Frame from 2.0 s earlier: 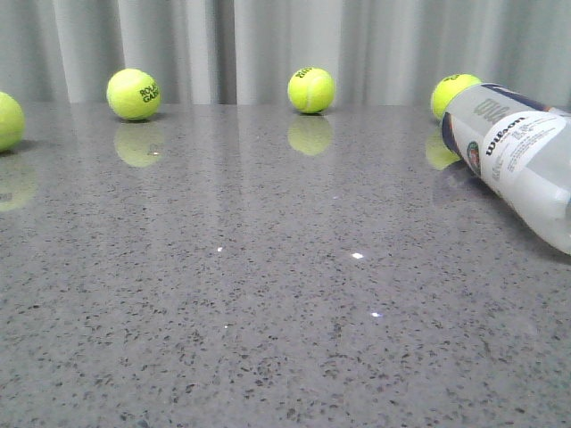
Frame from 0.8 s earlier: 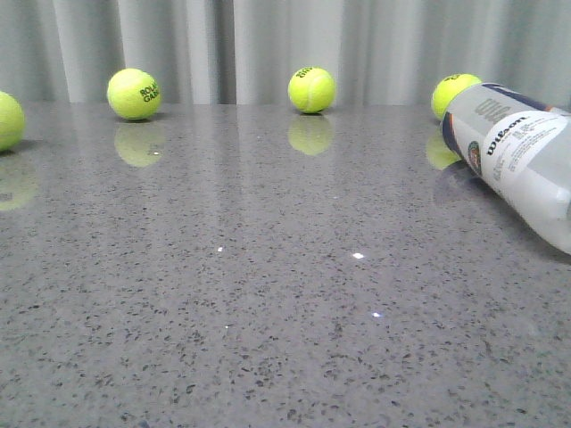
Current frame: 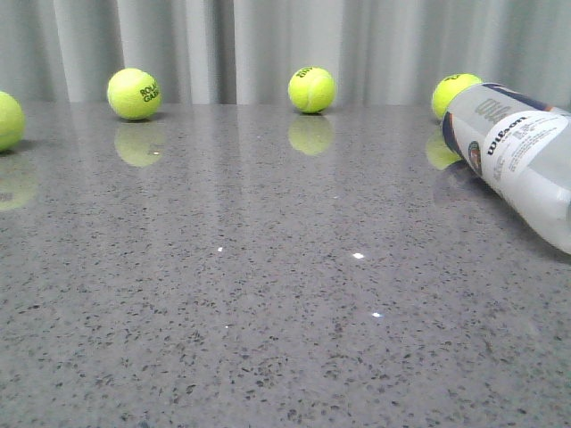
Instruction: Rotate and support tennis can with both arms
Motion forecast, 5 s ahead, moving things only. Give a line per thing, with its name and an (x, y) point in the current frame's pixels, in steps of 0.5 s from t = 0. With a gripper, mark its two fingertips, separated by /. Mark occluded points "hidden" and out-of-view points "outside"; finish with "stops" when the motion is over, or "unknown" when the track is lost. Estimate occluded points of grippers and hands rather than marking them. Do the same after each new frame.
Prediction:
white Wilson tennis can: (526, 157) (526, 157) (526, 157) (528, 156) (532, 156) (414, 81) (326, 119) (317, 149) (318, 155) (321, 171) (326, 196)
robot's right gripper: outside outside outside (548, 97)/outside (499, 133)/(562, 157) (387, 50)/(423, 57) (301, 123)/(302, 101) (310, 156)/(309, 126) (316, 145)/(313, 116) (325, 42)/(325, 39) outside

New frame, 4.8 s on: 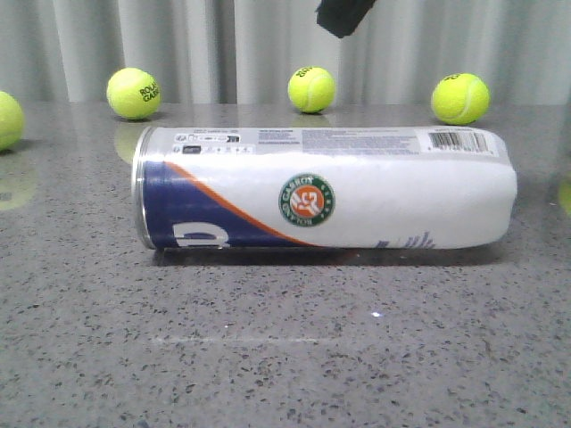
white Wilson tennis can: (324, 188) (328, 209) (323, 186) (320, 171) (322, 186) (324, 201) (320, 177) (321, 179) (324, 196) (323, 189) (322, 174)
robot's left gripper: outside outside outside outside outside outside outside outside outside (40, 64)/(85, 22) (138, 142)/(178, 99)
robot's right gripper: (333, 11)/(333, 11) outside (525, 17)/(525, 17) outside outside outside stops

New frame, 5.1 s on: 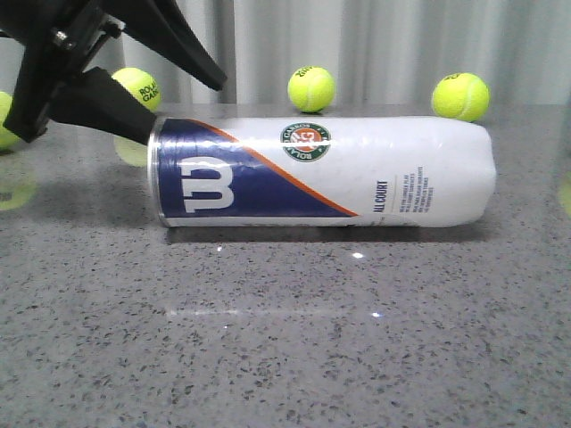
white Wilson tennis can: (321, 171) (347, 138) (365, 34) (234, 1) (189, 30) (168, 73) (221, 62) (261, 68) (267, 68) stops
robot's left gripper: (159, 138)/(194, 95) (206, 101)/(210, 95) outside outside outside outside outside outside outside outside outside

